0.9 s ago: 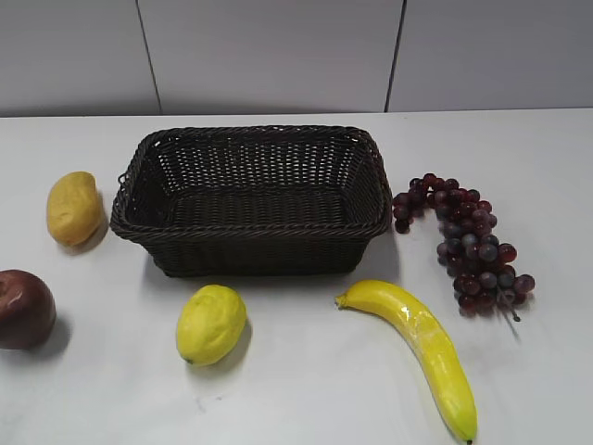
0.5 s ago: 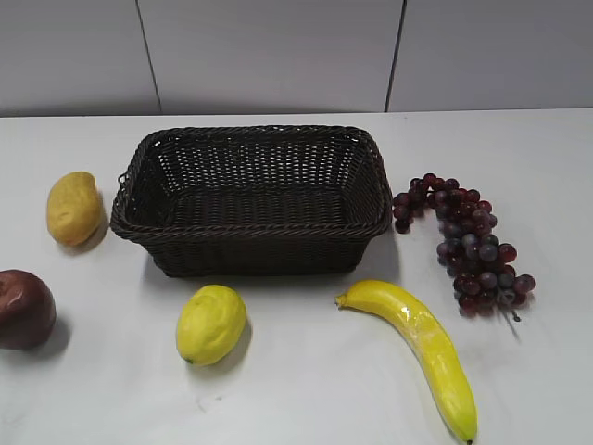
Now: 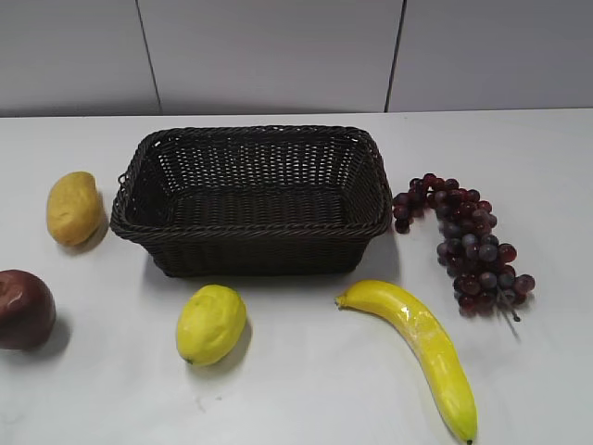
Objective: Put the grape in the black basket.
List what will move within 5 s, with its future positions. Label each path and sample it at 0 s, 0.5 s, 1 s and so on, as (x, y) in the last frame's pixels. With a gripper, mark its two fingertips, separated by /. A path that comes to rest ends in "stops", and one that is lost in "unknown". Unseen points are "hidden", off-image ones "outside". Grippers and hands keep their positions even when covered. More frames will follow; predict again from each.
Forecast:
bunch of dark red grapes: (468, 240) (468, 240) (468, 240) (468, 239) (467, 238) (468, 215) (465, 137) (396, 15) (294, 91) (290, 155) (263, 184)
black robot gripper: outside outside (562, 209)/(560, 190) (514, 229)/(521, 205) (467, 250)/(482, 219) (446, 222)/(472, 197) (441, 125)/(475, 110) outside (260, 85)/(298, 71) (264, 146)/(298, 134) (283, 120)/(325, 104)

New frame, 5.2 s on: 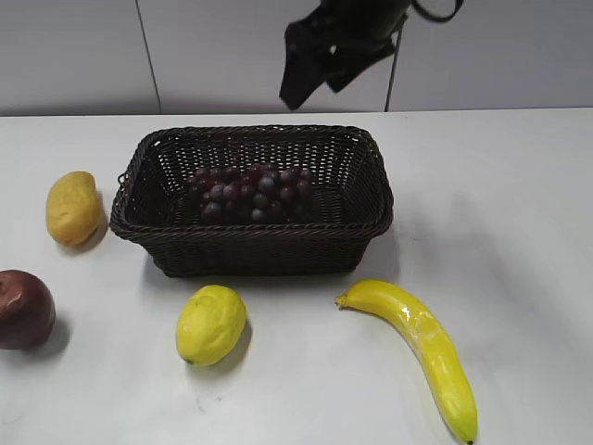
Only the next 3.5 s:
black robot gripper: (291, 108)/(335, 91) (418, 60)/(458, 41) (529, 26)/(564, 6) outside outside outside outside outside

